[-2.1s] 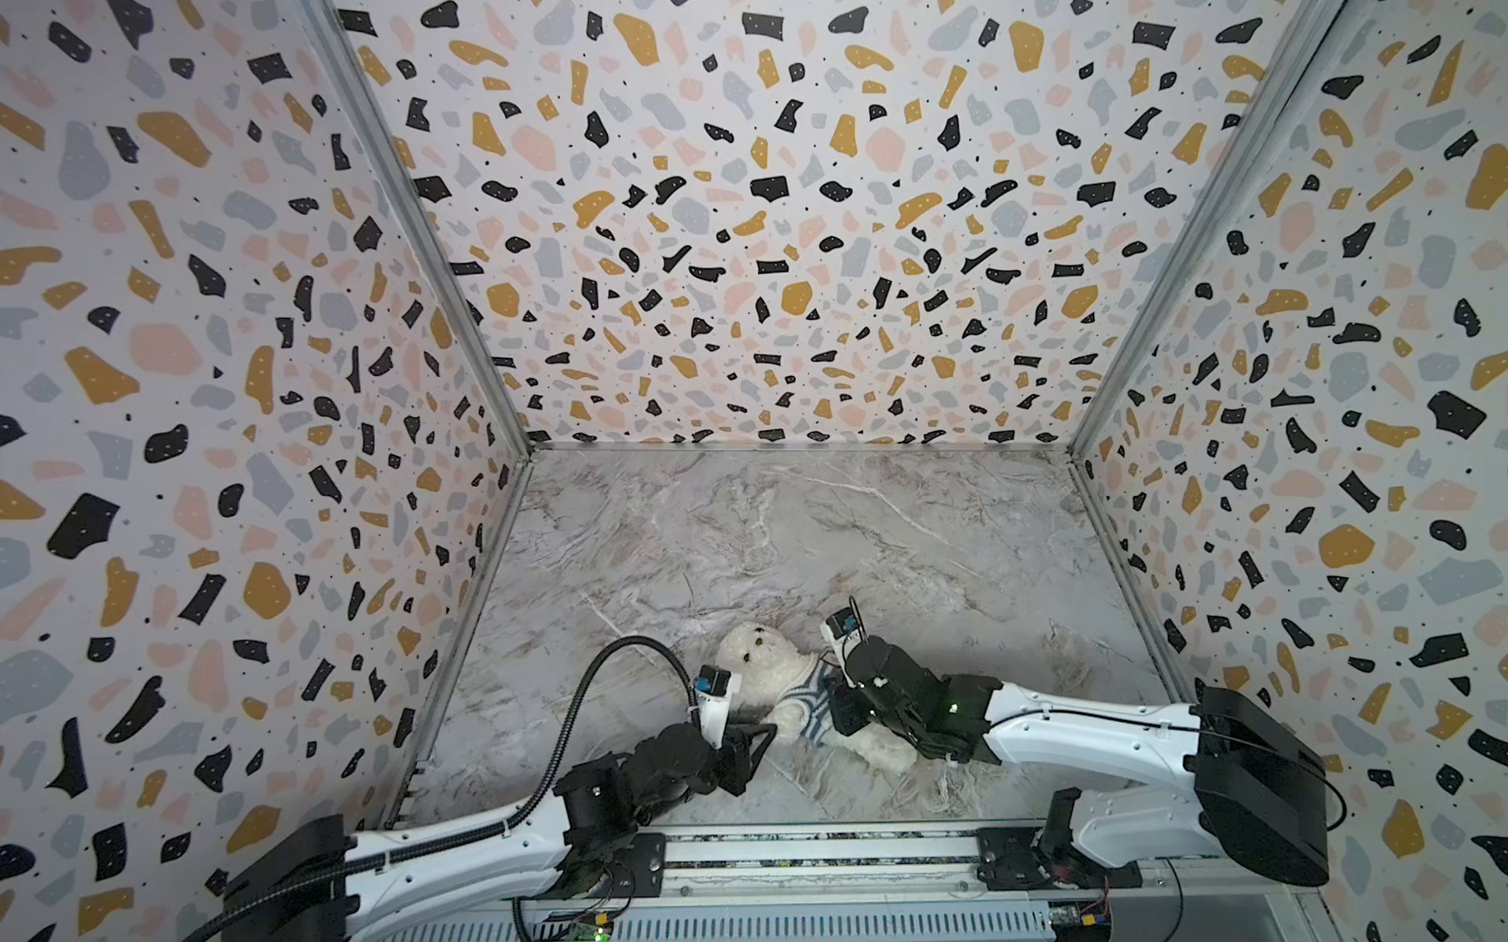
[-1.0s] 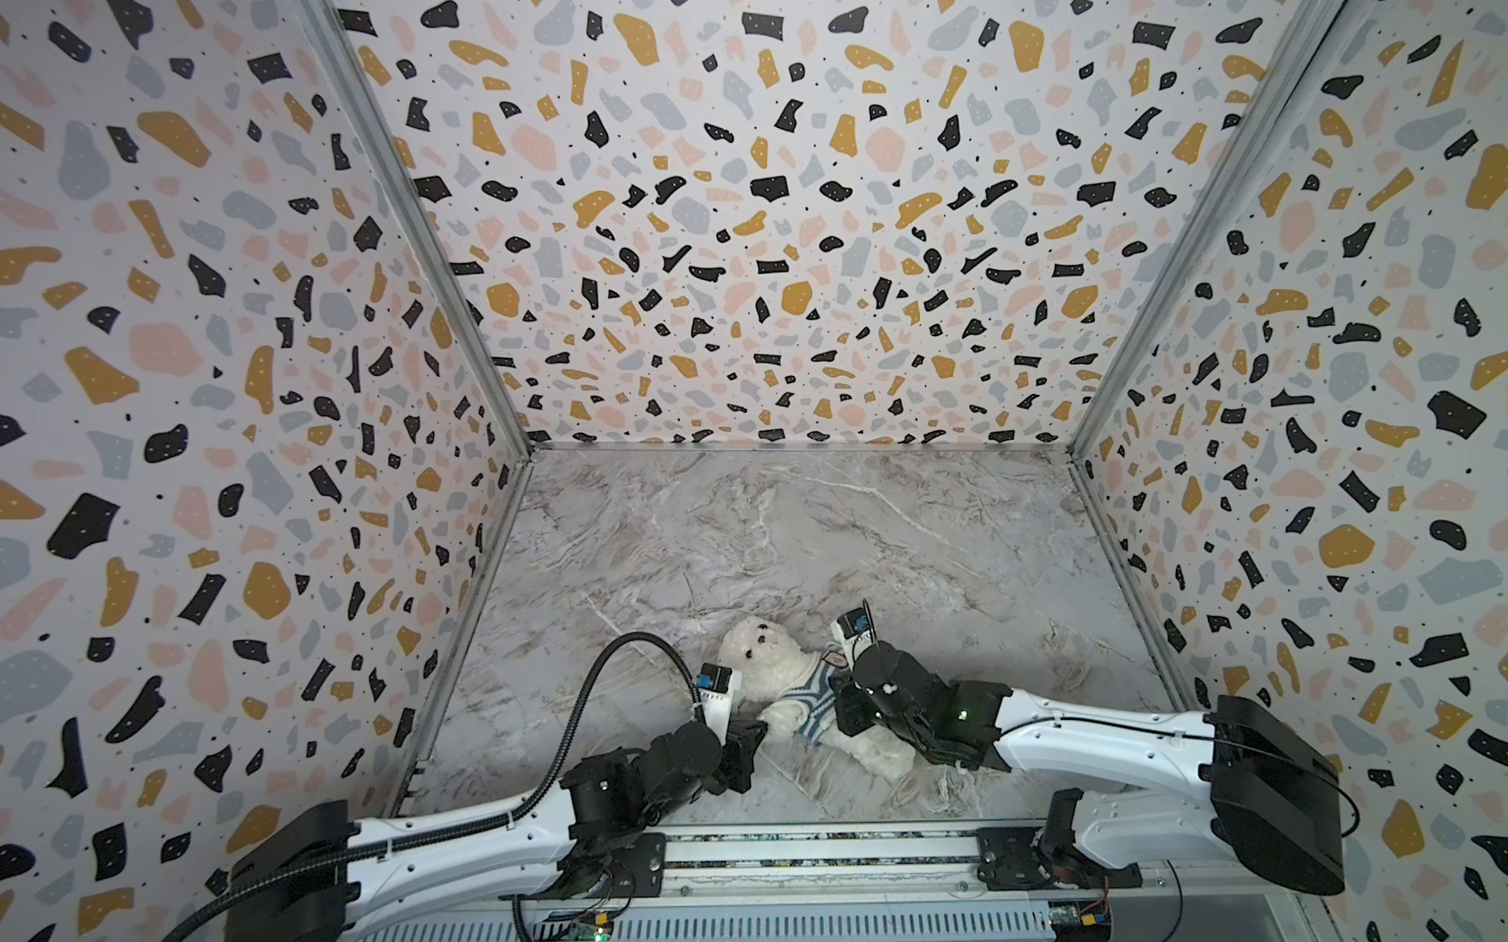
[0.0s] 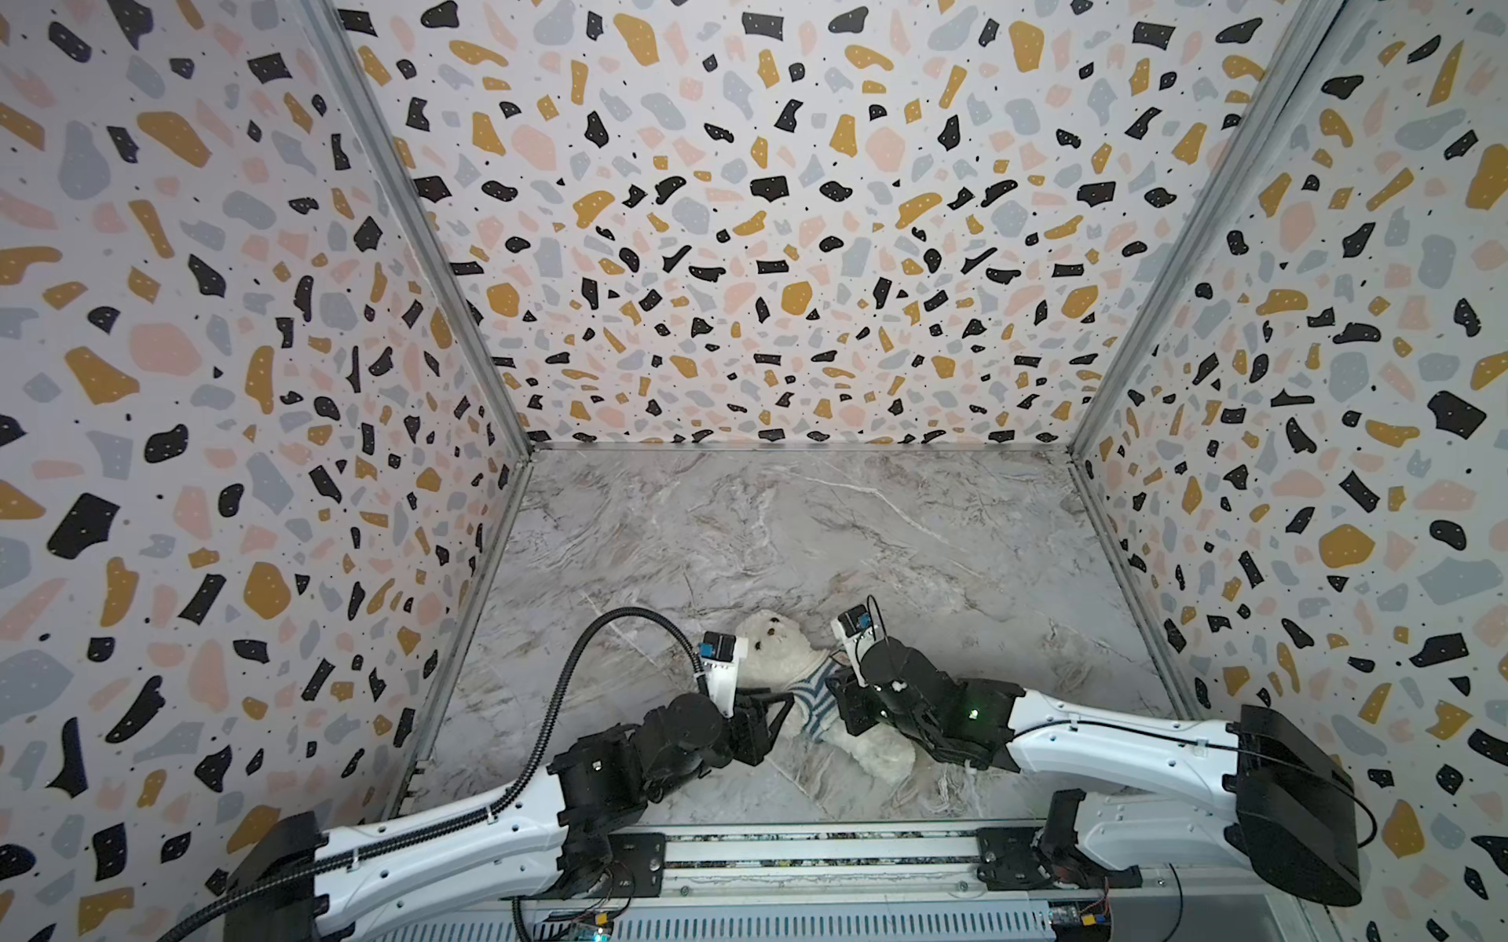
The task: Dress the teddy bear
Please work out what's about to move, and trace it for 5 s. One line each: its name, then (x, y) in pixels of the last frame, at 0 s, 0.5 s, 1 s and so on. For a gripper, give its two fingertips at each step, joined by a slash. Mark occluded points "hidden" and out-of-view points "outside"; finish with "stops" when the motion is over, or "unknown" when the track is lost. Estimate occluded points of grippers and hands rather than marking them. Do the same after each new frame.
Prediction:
robot's left gripper: (771, 693)/(792, 698) (773, 709)/(792, 715) (761, 718)/(784, 725) (772, 729)/(772, 729) (750, 715)/(750, 715) (732, 708)/(750, 712) (721, 660)/(746, 665) (770, 671)/(794, 679) (808, 694)/(828, 703) (803, 701)/(821, 707) (795, 700)/(812, 705)
robot's right gripper: (823, 678)/(832, 674) (816, 667)/(830, 661) (823, 682)/(833, 678) (822, 687)/(831, 684) (826, 691)/(834, 688) (826, 690)/(834, 687) (833, 678)/(842, 675) (864, 654)/(876, 652) (874, 671)/(885, 669) (869, 673)/(879, 671) (855, 695)/(865, 692)

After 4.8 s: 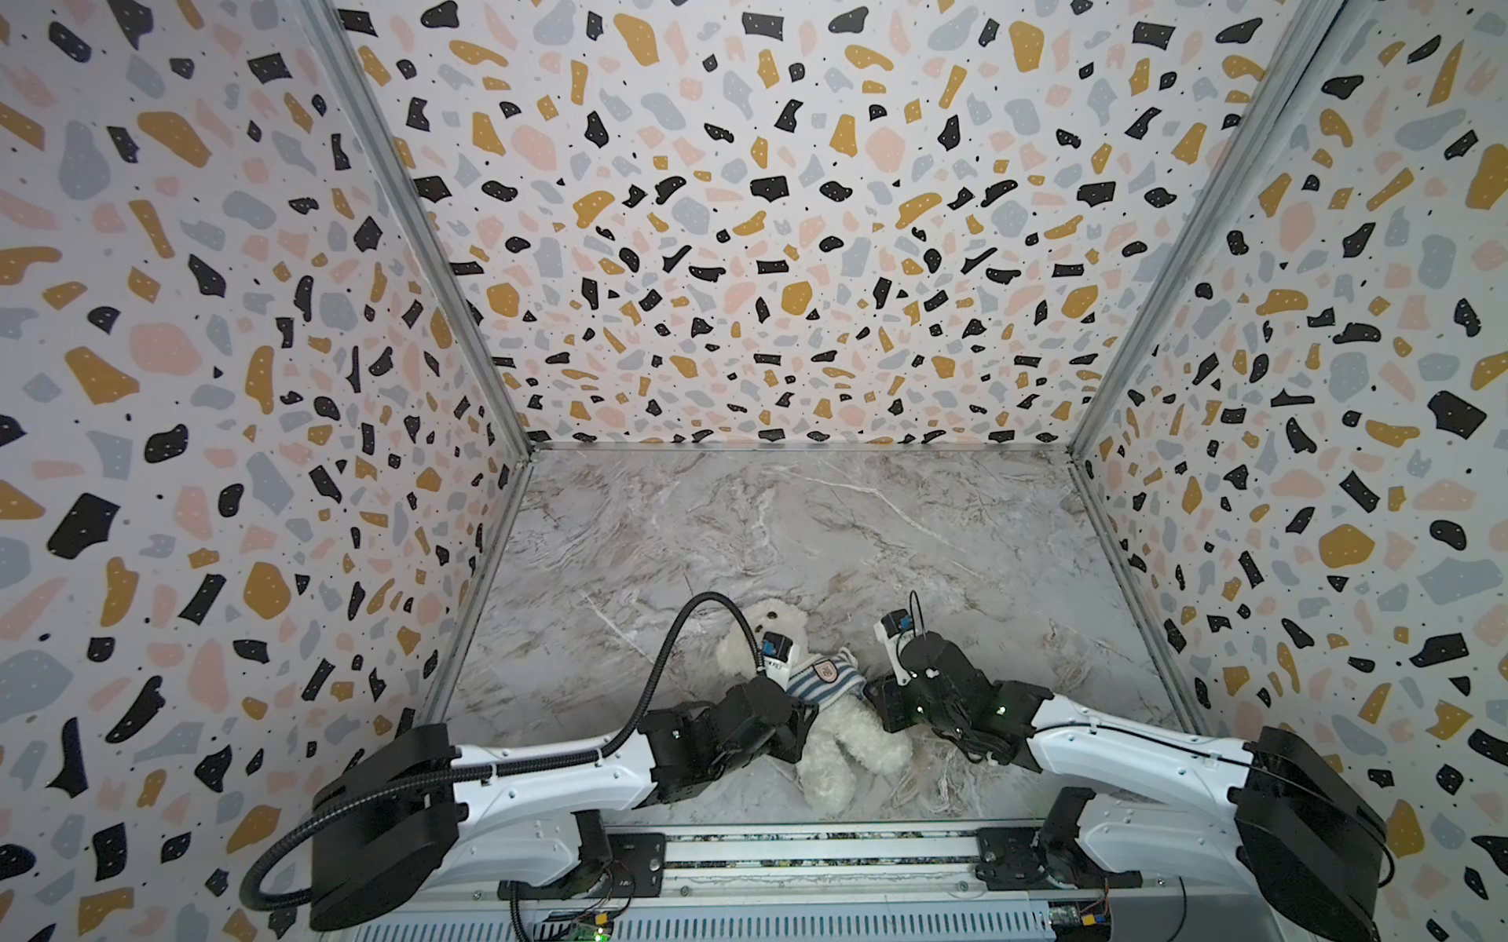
white teddy bear: (815, 697) (803, 695) (799, 695) (799, 695) (795, 693) (782, 695) stops
robot's left gripper: (799, 702)/(816, 708) (774, 685)/(791, 689) (754, 679)/(771, 683) (760, 679)/(777, 682) (757, 678)/(770, 680) (751, 673)/(764, 675) (757, 667)/(774, 670) (771, 680)/(785, 682) stops
robot's right gripper: (861, 686)/(872, 683) (842, 703)/(852, 701) (851, 690)/(862, 687) (844, 687)/(859, 679) (833, 690)/(835, 689) (797, 708)/(797, 708) (790, 699)/(790, 699) (792, 703)/(793, 703) (842, 677)/(849, 673) (851, 690)/(852, 689) (830, 702)/(831, 702)

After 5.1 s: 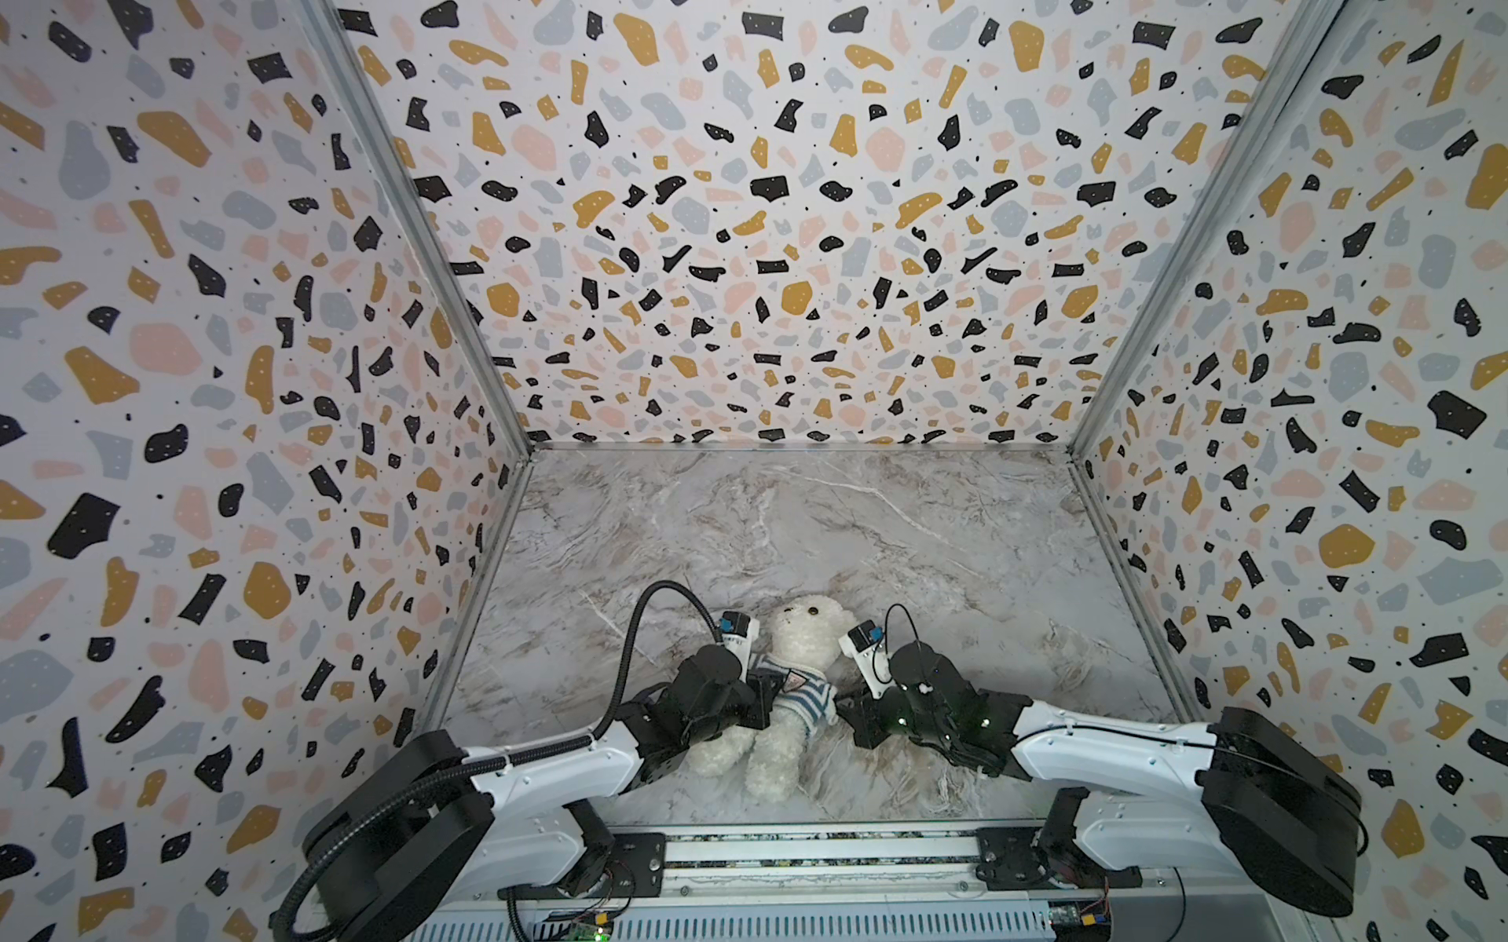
robot's left gripper: (775, 680)/(780, 681) (775, 680)/(779, 681) (775, 680)/(779, 681) (775, 680)/(779, 681) (776, 680)/(780, 681) (777, 685)/(778, 686) (780, 686)/(780, 686) (781, 687)/(781, 687) (775, 683)/(775, 683) (744, 660)/(770, 665) (765, 676)/(780, 678)
robot's right gripper: (825, 700)/(826, 700) (823, 697)/(828, 695) (838, 703)/(838, 703) (839, 706)/(839, 706) (819, 704)/(821, 703) (796, 697)/(802, 693) (789, 687)/(802, 677) (792, 676)/(794, 674) (803, 673)/(803, 673) (808, 656)/(808, 656) (789, 657)/(789, 657)

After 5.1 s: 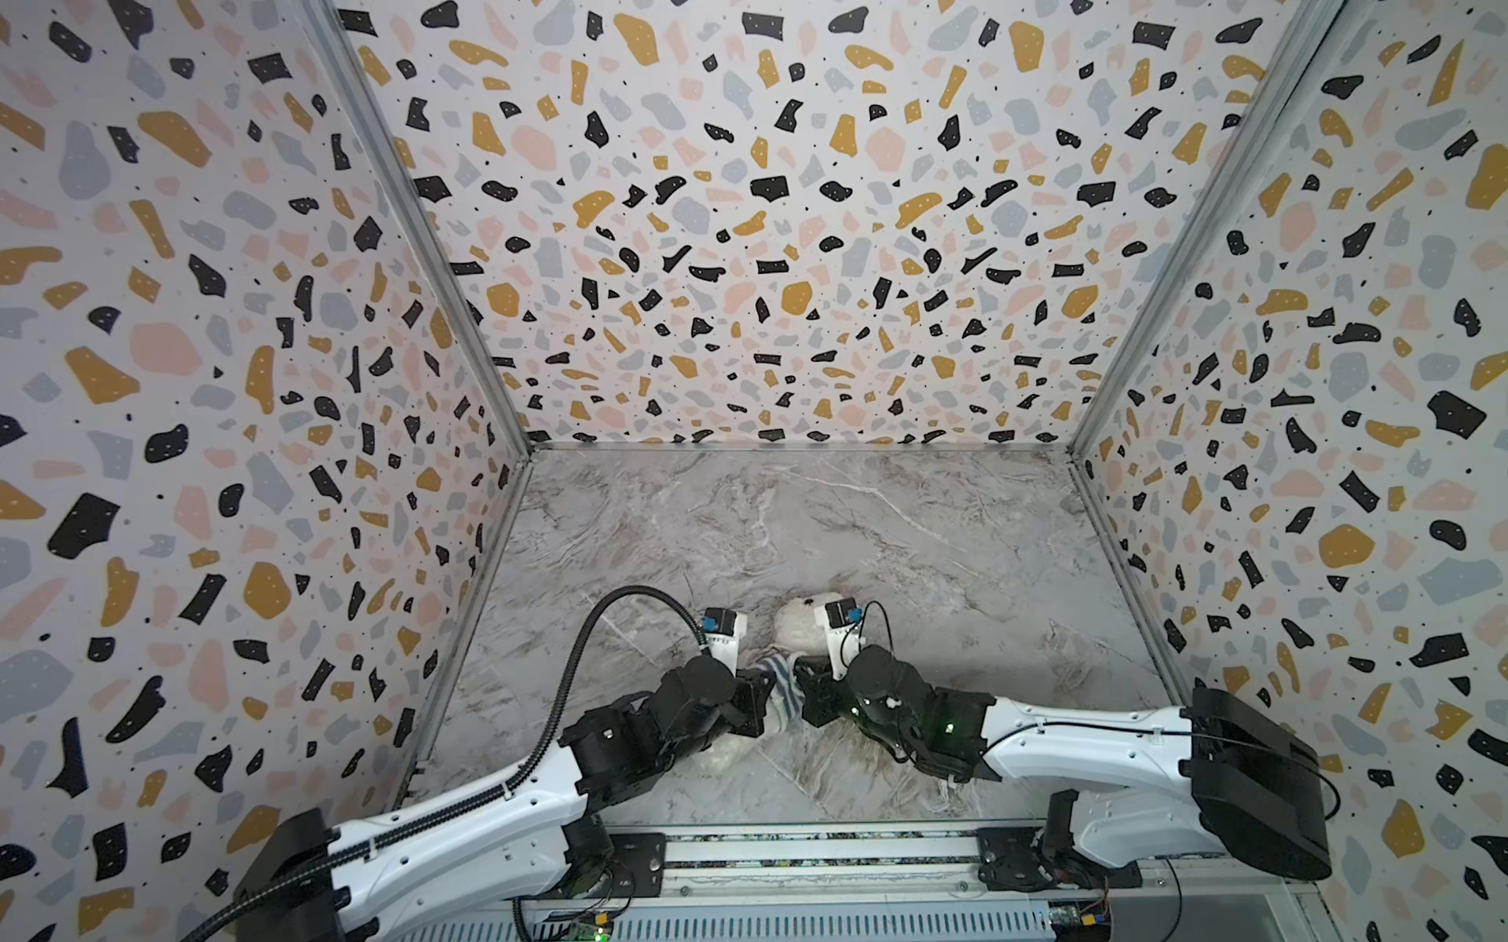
white teddy bear: (780, 681) (785, 690) (791, 698) (793, 702) stops
blue and white striped sweater: (782, 683) (782, 694) (782, 703) (781, 706) (780, 710) (780, 711) (780, 709) (790, 709) stops
robot's left gripper: (769, 676)/(774, 677) (765, 674)/(765, 674) (751, 679)/(751, 679) (755, 687)/(755, 687) (766, 690)/(766, 690) (768, 689)/(768, 689) (767, 689)/(767, 689) (762, 684)/(762, 684) (766, 688)/(766, 688) (763, 699)/(763, 699) (761, 704)/(761, 704)
robot's right gripper: (787, 659)/(787, 659) (798, 670)/(798, 670) (815, 691)/(815, 691) (816, 702)/(826, 690) (777, 712)/(791, 691) (776, 720)/(789, 699) (783, 711)/(784, 710) (825, 689)/(825, 689) (817, 658)/(818, 658) (819, 670)/(831, 656) (827, 734)/(836, 715)

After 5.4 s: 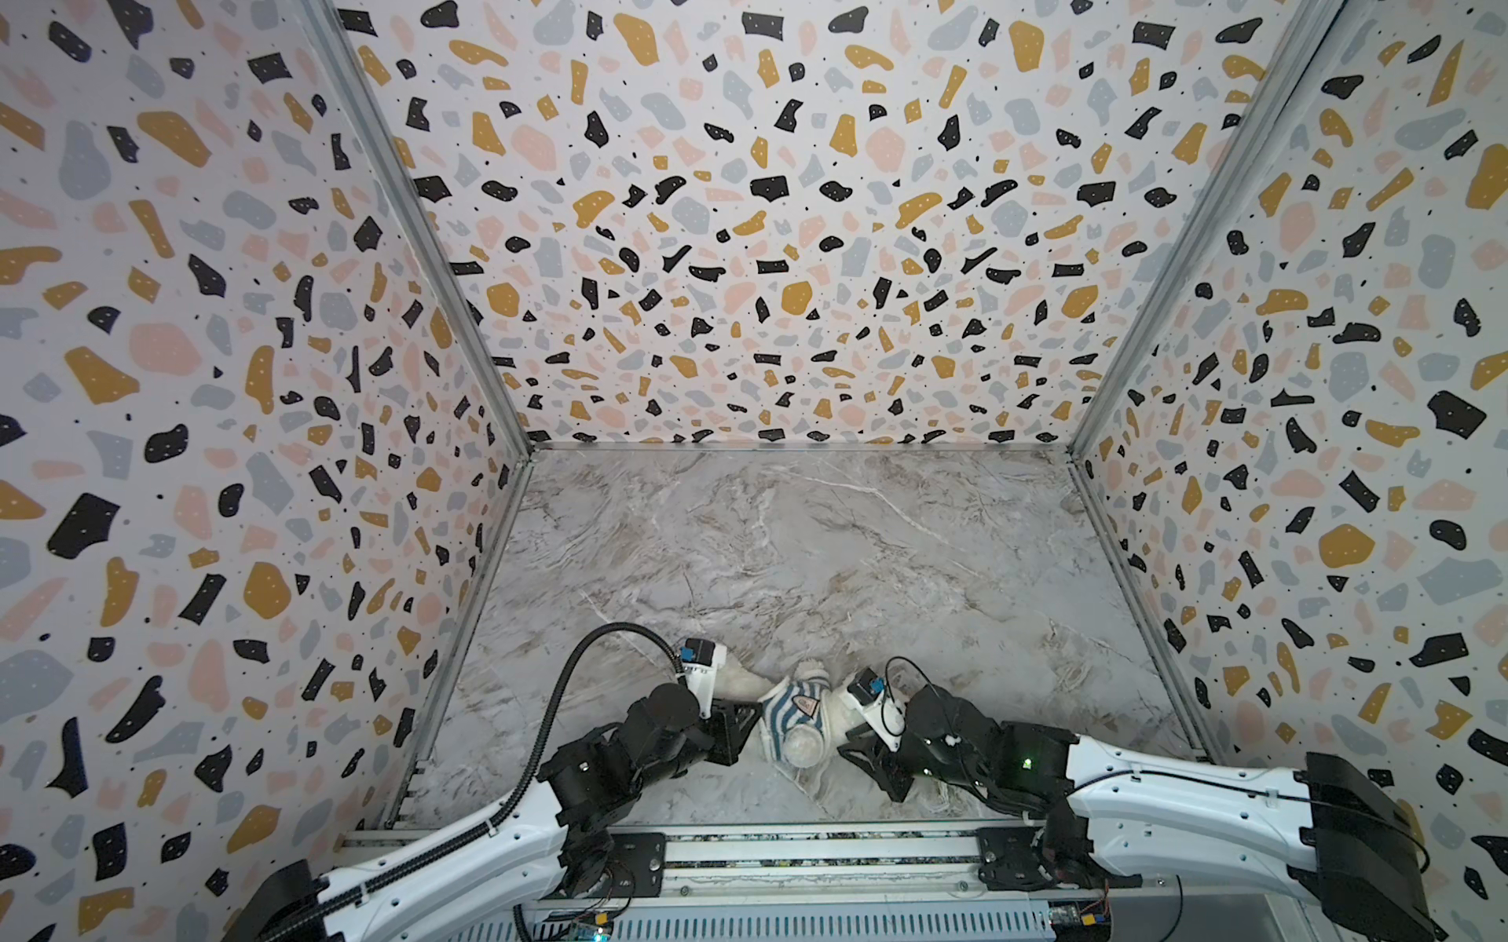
white teddy bear: (799, 711) (819, 685) (831, 681) (832, 681) (832, 681) (832, 682) (836, 687) stops
blue and white striped sweater: (796, 714) (825, 685) (838, 672) (839, 671) (839, 671) (839, 671) (843, 674) (849, 685) (843, 683) stops
robot's left gripper: (749, 706)/(760, 707) (756, 687)/(773, 690) (778, 669)/(796, 673) (795, 652)/(813, 657) (815, 633)/(834, 637) (819, 637)/(838, 641) (821, 663)/(841, 668) (817, 693)/(836, 701) (813, 704)/(832, 711) (809, 706)/(828, 713) (798, 712)/(816, 718)
robot's right gripper: (834, 747)/(842, 736) (867, 693)/(876, 687) (890, 649)/(900, 645) (885, 649)/(899, 643) (852, 667)/(868, 657) (838, 675)/(854, 667) (854, 691)/(866, 685) (868, 718)/(878, 715) (877, 710)/(887, 707) (852, 667)/(863, 664) (863, 699)/(872, 697)

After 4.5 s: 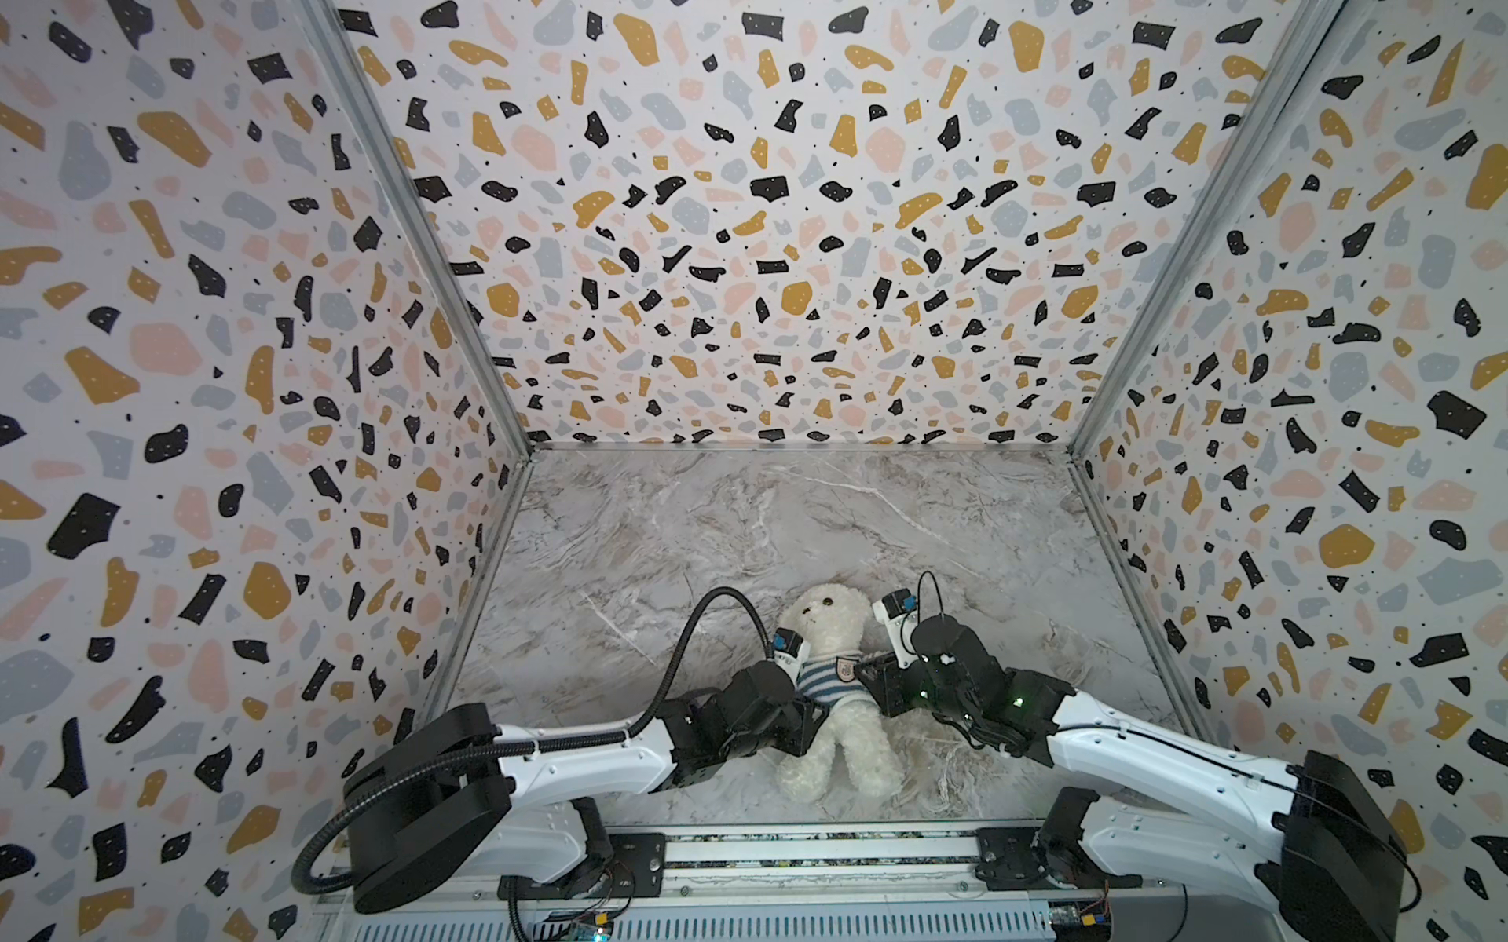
white teddy bear: (836, 695) (839, 695) (834, 692) (836, 692) (839, 692) (839, 692) (839, 692) (828, 689) (807, 675) stops
blue and white striped sweater: (836, 683) (836, 681) (834, 681) (839, 681) (844, 681) (844, 681) (844, 681) (831, 682) (810, 682) stops
robot's left gripper: (809, 706)/(828, 713) (798, 712)/(816, 718) (788, 666)/(805, 669) (801, 677)/(818, 680) (798, 668)/(817, 672) (815, 620)/(851, 627) (821, 616)/(848, 622) (835, 620)/(836, 620) (800, 613)/(801, 613) stops
robot's right gripper: (852, 667)/(863, 664) (863, 699)/(872, 697) (853, 658)/(864, 655) (861, 694)/(871, 691) (892, 662)/(911, 661) (904, 659)/(924, 660) (916, 648)/(935, 649) (923, 628)/(940, 631) (902, 600)/(915, 595) (856, 612)/(862, 605) (853, 600)/(854, 598)

